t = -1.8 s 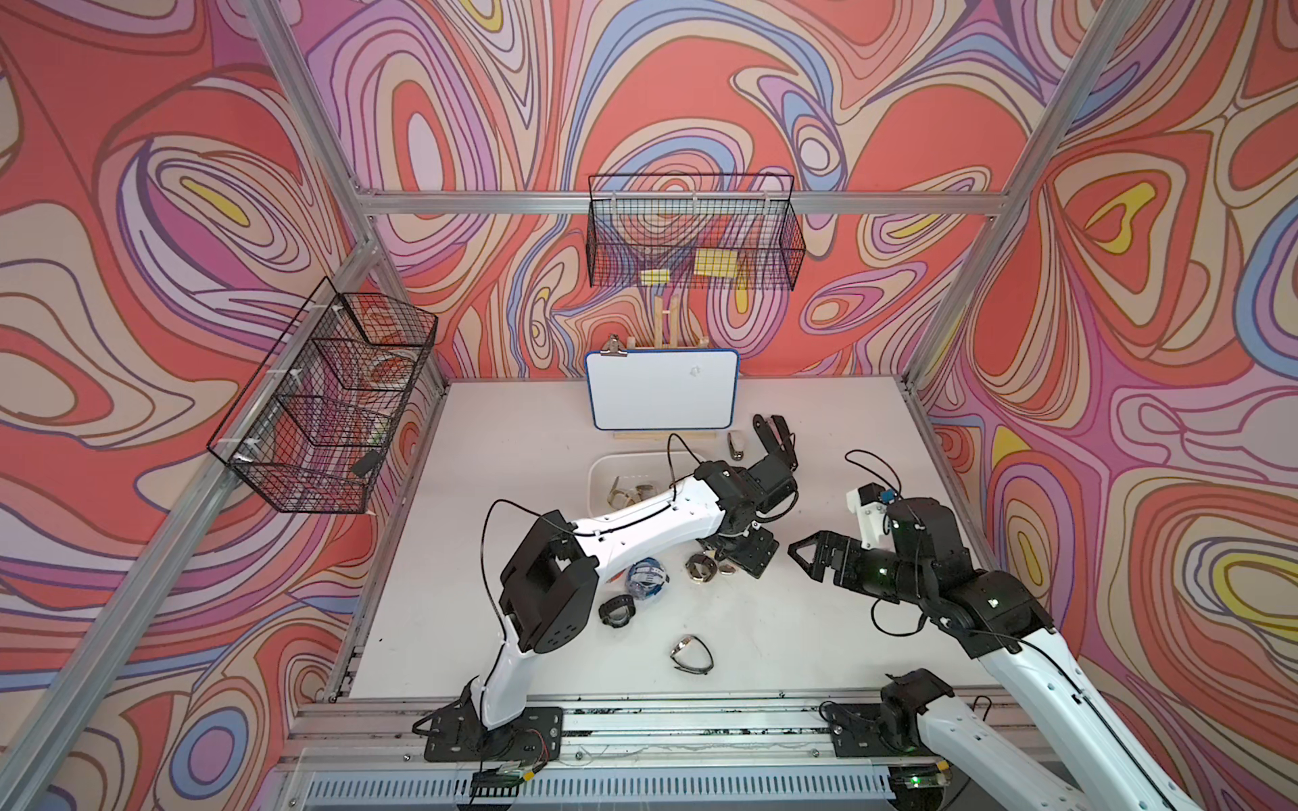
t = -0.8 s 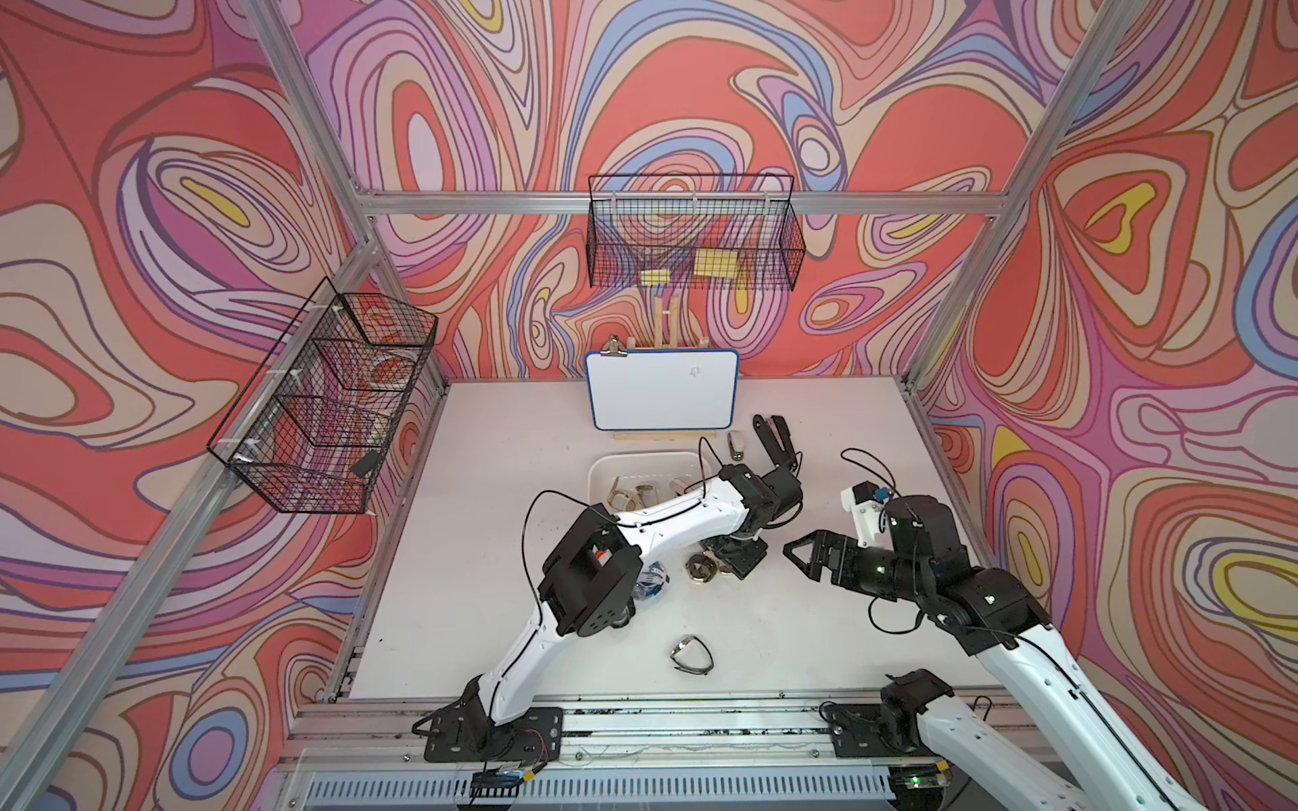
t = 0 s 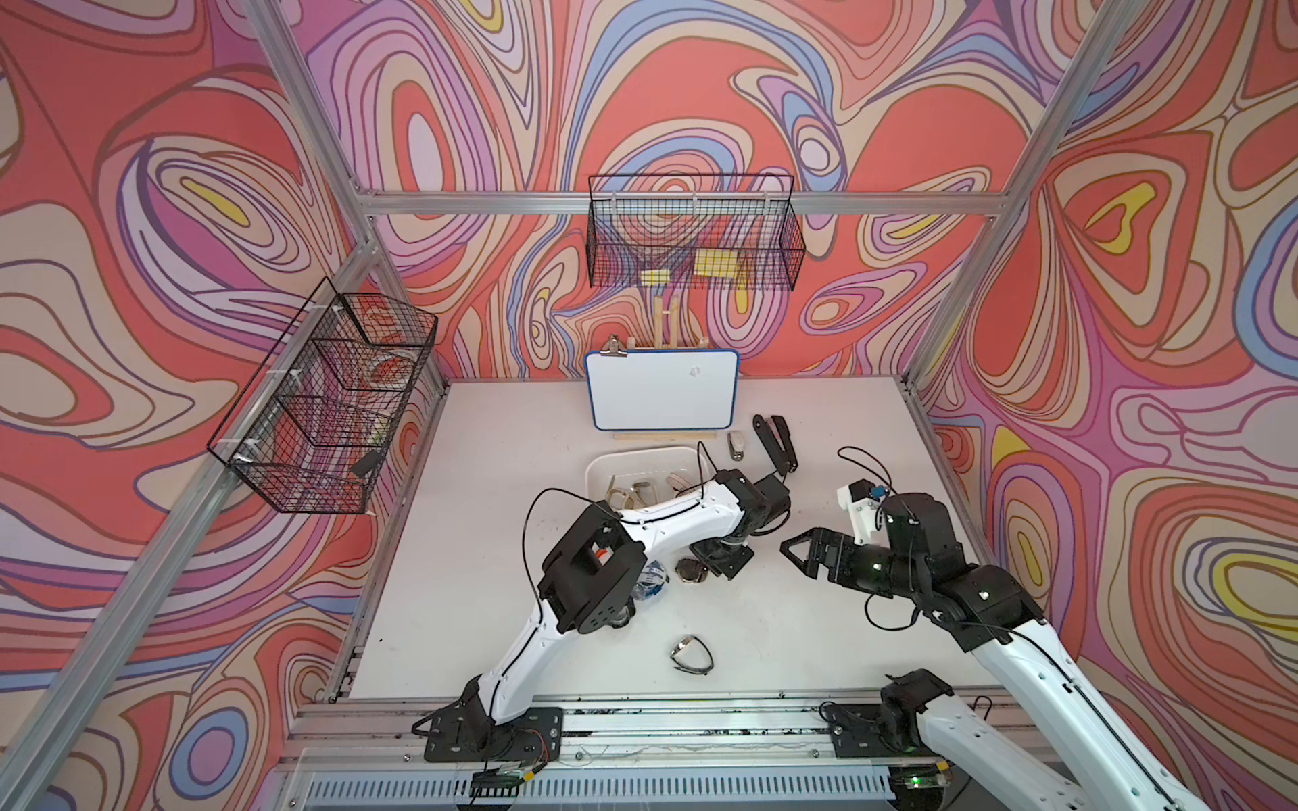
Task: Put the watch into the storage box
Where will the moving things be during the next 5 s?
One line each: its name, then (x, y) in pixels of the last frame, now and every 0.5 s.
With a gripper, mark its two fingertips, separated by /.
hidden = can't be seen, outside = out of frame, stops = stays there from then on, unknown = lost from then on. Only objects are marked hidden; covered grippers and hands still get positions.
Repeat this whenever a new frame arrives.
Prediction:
rose gold watch: (718, 566) (722, 562) (736, 554) (746, 549) (746, 550) (746, 551) hidden (686, 483) (641, 466) (649, 485) (653, 496)
robot's left gripper: (706, 562)/(713, 569) (713, 561)/(720, 566) (726, 564)/(734, 565) (735, 561)/(743, 561) (736, 562)/(744, 562) (738, 562)/(746, 563) (705, 542)/(755, 544) (584, 495)/(646, 502) (543, 514)/(607, 525) (542, 522)/(605, 533) (545, 527)/(607, 539)
robot's right gripper: (782, 546)/(822, 559) (780, 543)/(819, 556) (769, 546)/(799, 560) (754, 555)/(773, 568) (749, 557)/(764, 567) (741, 549)/(748, 552) (742, 529)/(746, 530) (693, 471)/(698, 471) (652, 459)/(657, 459) (662, 479)/(667, 478) (656, 498)/(661, 497)

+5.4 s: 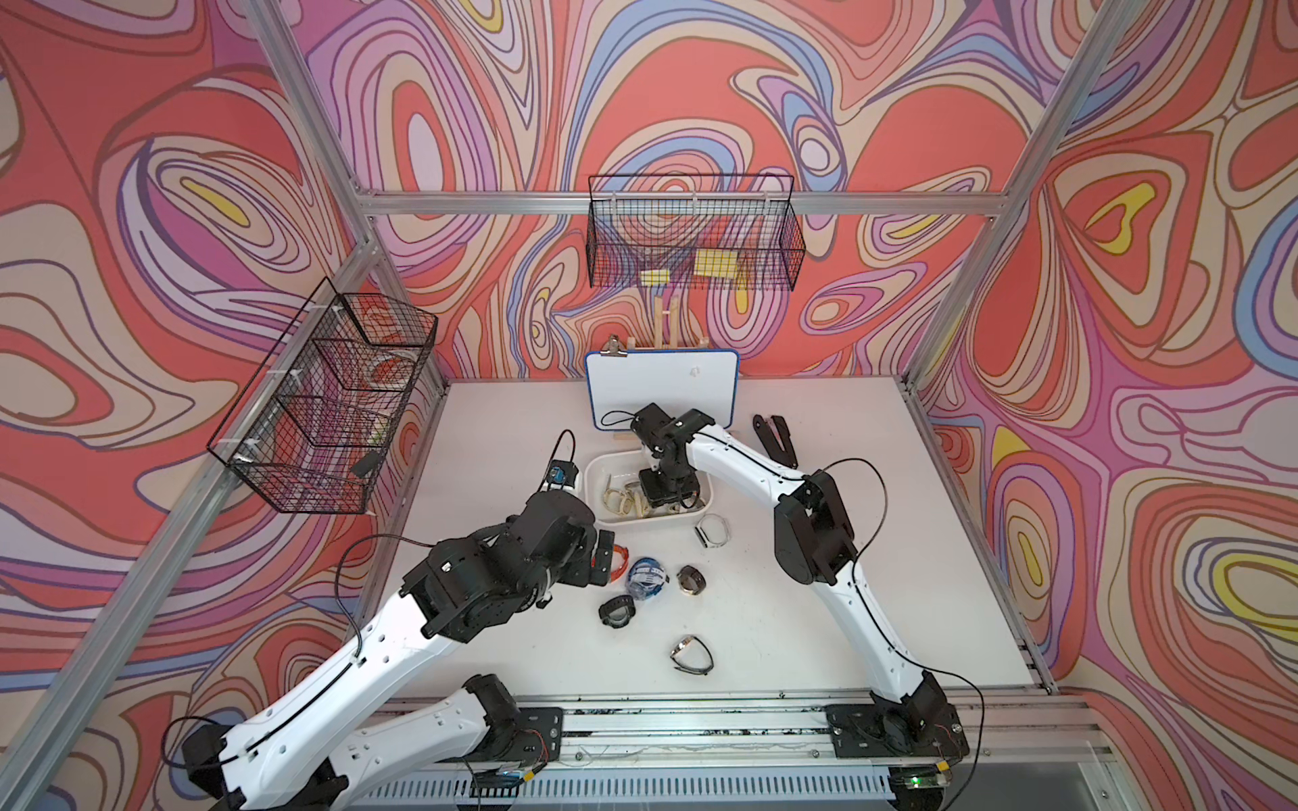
white strap watch: (712, 531) (712, 531) hidden hidden (712, 531) (712, 531) (714, 531) (714, 531) hidden hidden (615, 502)
robot's left gripper: (546, 529)/(608, 540) (564, 531)/(624, 544) (657, 525)/(705, 540) (732, 533)/(761, 544) (734, 530)/(755, 538) (722, 528)/(743, 536) (726, 539)/(733, 542) (729, 544)/(732, 545) (659, 491)/(662, 492) (630, 493)/(633, 493) (619, 491)/(628, 493)
robot's right gripper: (652, 504)/(669, 500) (651, 472)/(673, 467) (754, 459)/(788, 463) (787, 516)/(830, 518) (794, 532)/(833, 522) (795, 538)/(833, 525) (792, 537)/(829, 525) (783, 529)/(819, 519) (769, 515)/(800, 509) (767, 519)/(798, 515) (763, 523)/(793, 521)

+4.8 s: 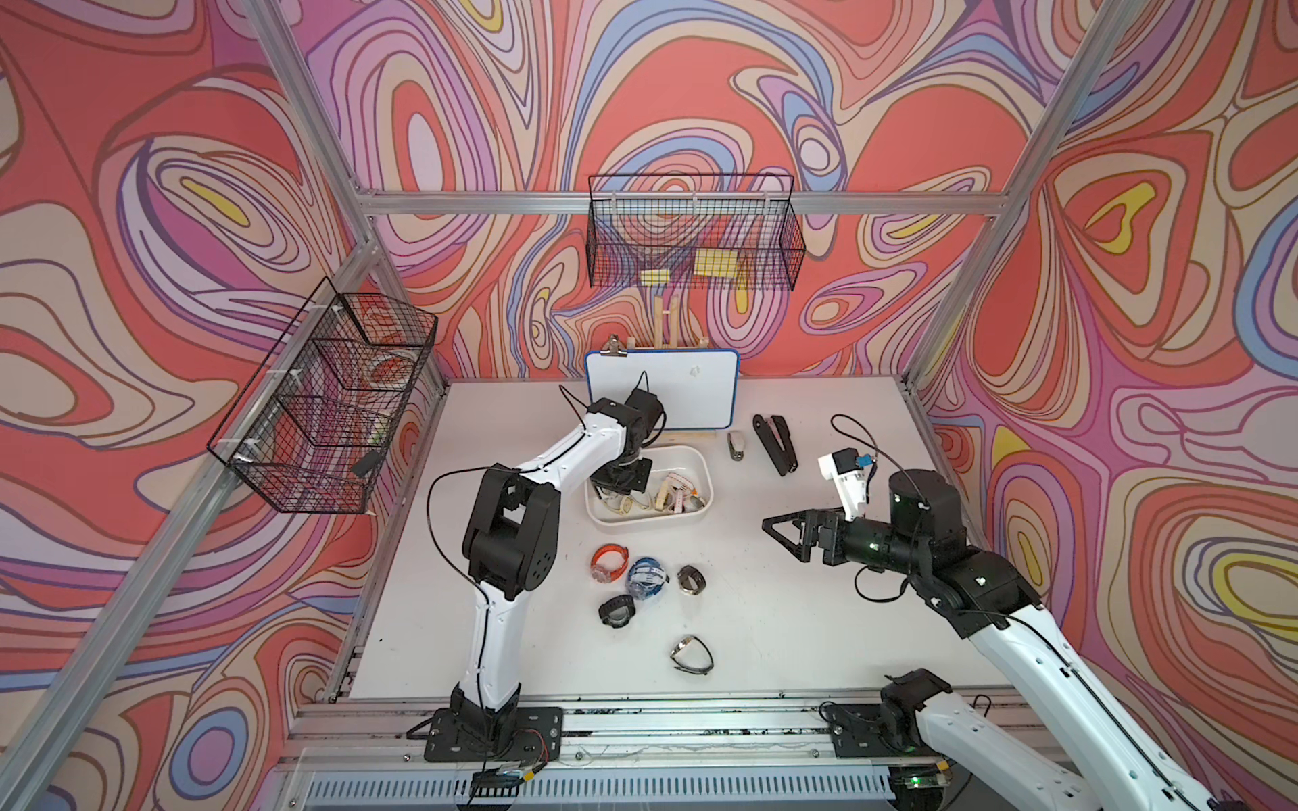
small silver watch: (647, 580) (647, 580) (647, 580) (647, 580) (647, 580) (647, 580) (645, 580) (641, 577) (642, 546) (650, 509) (651, 507)
robot's left gripper: (621, 490)/(624, 491) (608, 484)/(636, 491) (575, 477)/(627, 481) (524, 552)/(582, 550) (516, 557)/(575, 554) (510, 556)/(570, 553) (508, 557)/(568, 554) (510, 564)/(569, 561) stops
robot's right gripper: (764, 523)/(794, 521) (755, 534)/(783, 536) (686, 574)/(720, 569) (636, 568)/(665, 550) (652, 586)/(675, 561) (650, 581)/(667, 560) (652, 570)/(663, 558) (652, 562)/(656, 559) (647, 549)/(651, 546) (661, 487)/(666, 485) (650, 509)/(654, 508)

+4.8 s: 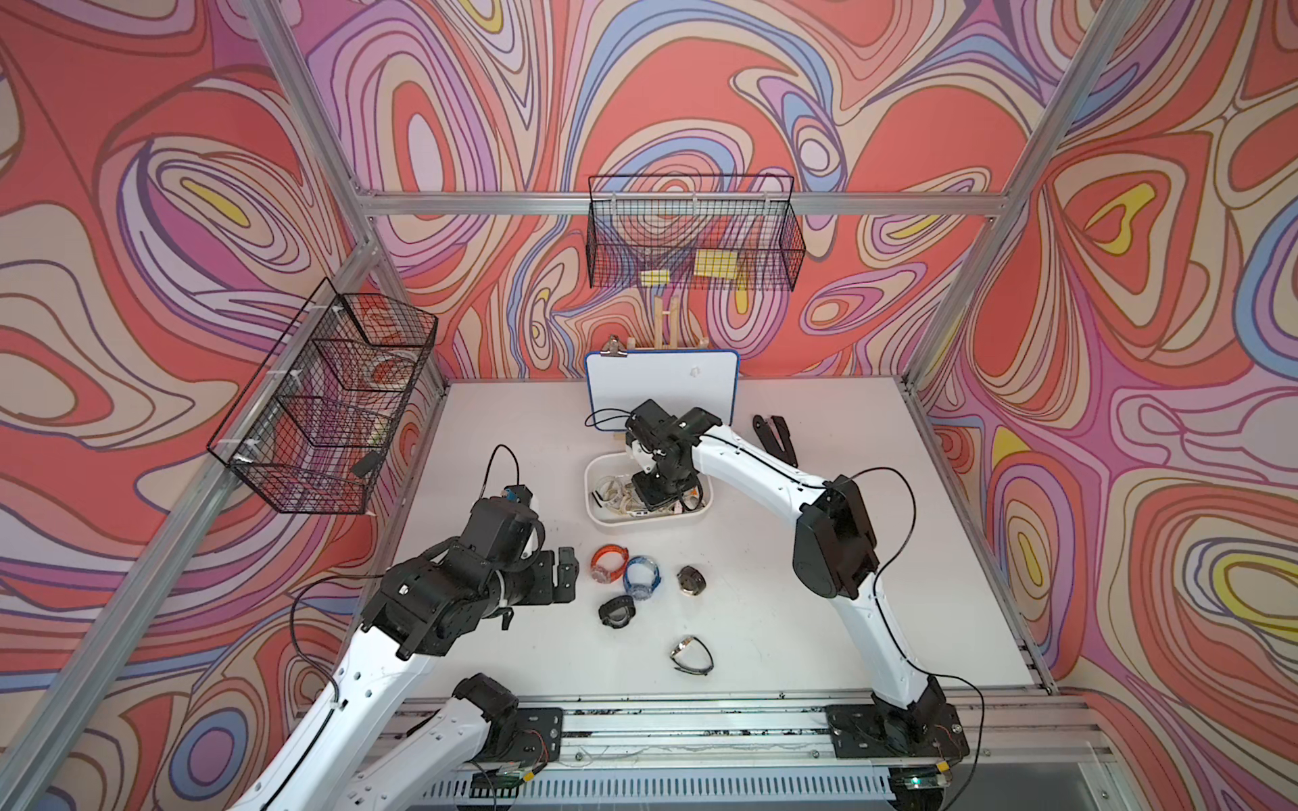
blue watch: (641, 578) (641, 578) (641, 578) (641, 578) (641, 578) (641, 578) (643, 576) (638, 519) (638, 465) (647, 486) (647, 490)
robot's left gripper: (519, 569)/(577, 567) (519, 570)/(577, 568) (527, 571)/(584, 569) (561, 597)/(611, 598) (561, 600)/(612, 601) (561, 588)/(611, 596) (578, 582)/(628, 610) (566, 565)/(618, 596) stops
robot's right gripper: (650, 505)/(654, 503) (646, 514)/(657, 509) (637, 496)/(656, 489) (650, 539)/(669, 534) (645, 576)/(664, 569) (648, 572)/(661, 566) (653, 570)/(656, 569) (646, 505)/(649, 504) (655, 470)/(658, 470) (659, 492)/(662, 492) (654, 498)/(665, 496)

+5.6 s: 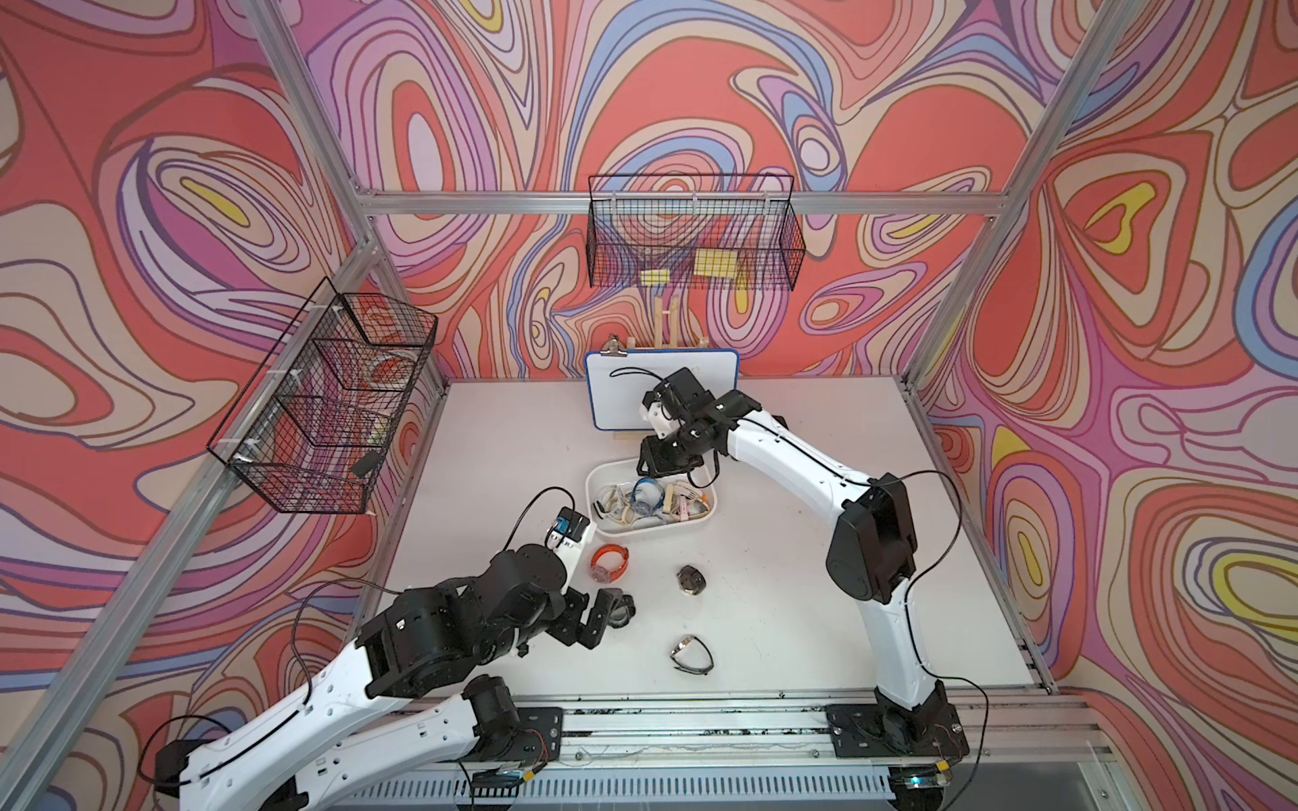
black watch: (617, 610) (617, 610) hidden hidden hidden hidden hidden (629, 523) (617, 515) stops
robot's left gripper: (567, 564)/(620, 595) (576, 589)/(629, 611) (592, 601)/(634, 620) (595, 607)/(624, 622) (596, 604)/(614, 614) (598, 604)/(605, 607) (608, 570)/(615, 571) (613, 511)/(618, 513) (602, 509)/(606, 511) (601, 520)/(605, 522) (594, 499)/(616, 509)
robot's right gripper: (637, 473)/(654, 470) (662, 505)/(695, 495) (706, 535)/(741, 523) (708, 538)/(745, 527) (707, 540)/(744, 529) (704, 540)/(741, 530) stops

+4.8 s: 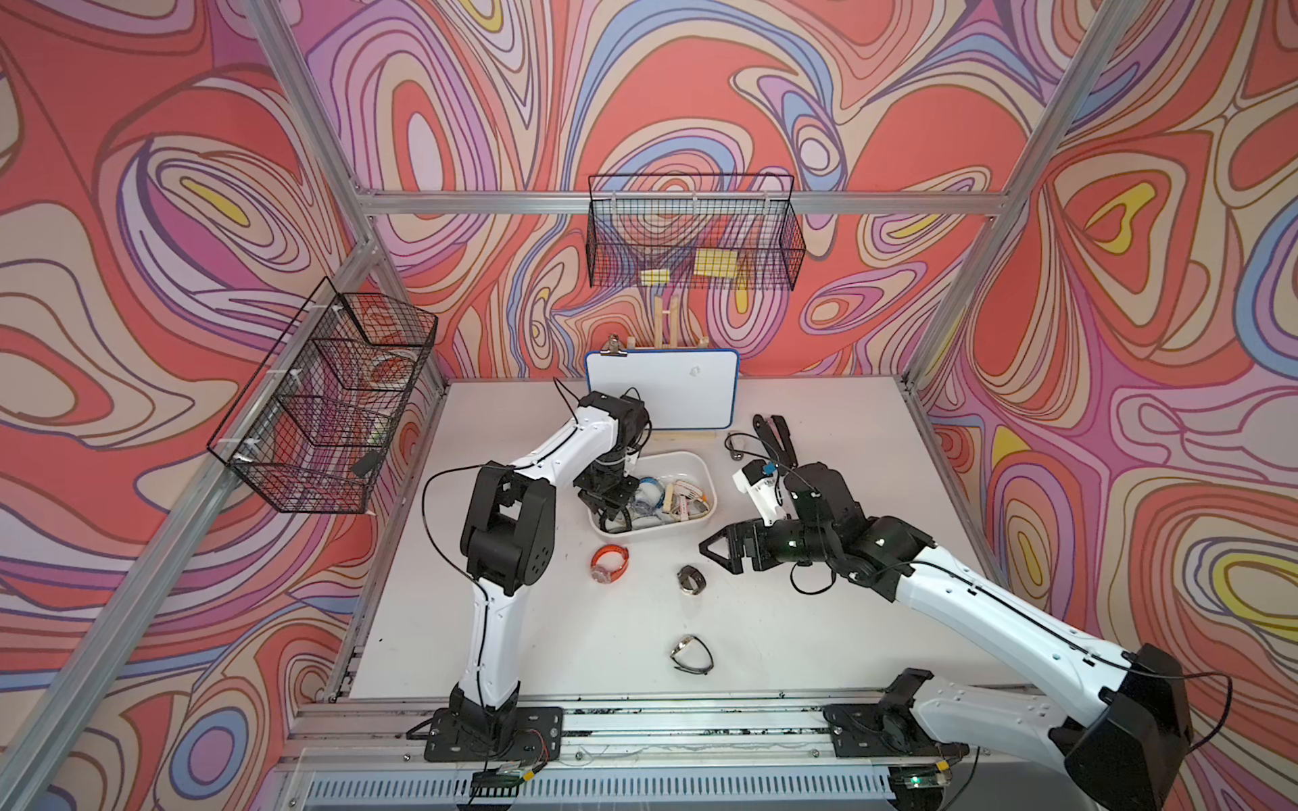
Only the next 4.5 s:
robot's left gripper: (597, 511)/(614, 519) (605, 494)/(616, 497) (628, 508)/(632, 508) (620, 517)/(622, 518) (619, 489)/(624, 490) (599, 510)/(614, 511) (555, 547)/(599, 557) (543, 563)/(591, 573) stops
robot's right gripper: (700, 549)/(736, 538) (700, 549)/(736, 539) (701, 550)/(737, 540) (700, 551)/(737, 541) (700, 551)/(737, 541) (687, 557)/(723, 549) (621, 575)/(654, 570) (617, 561)/(643, 561) (624, 564)/(634, 564) (633, 546)/(637, 546)

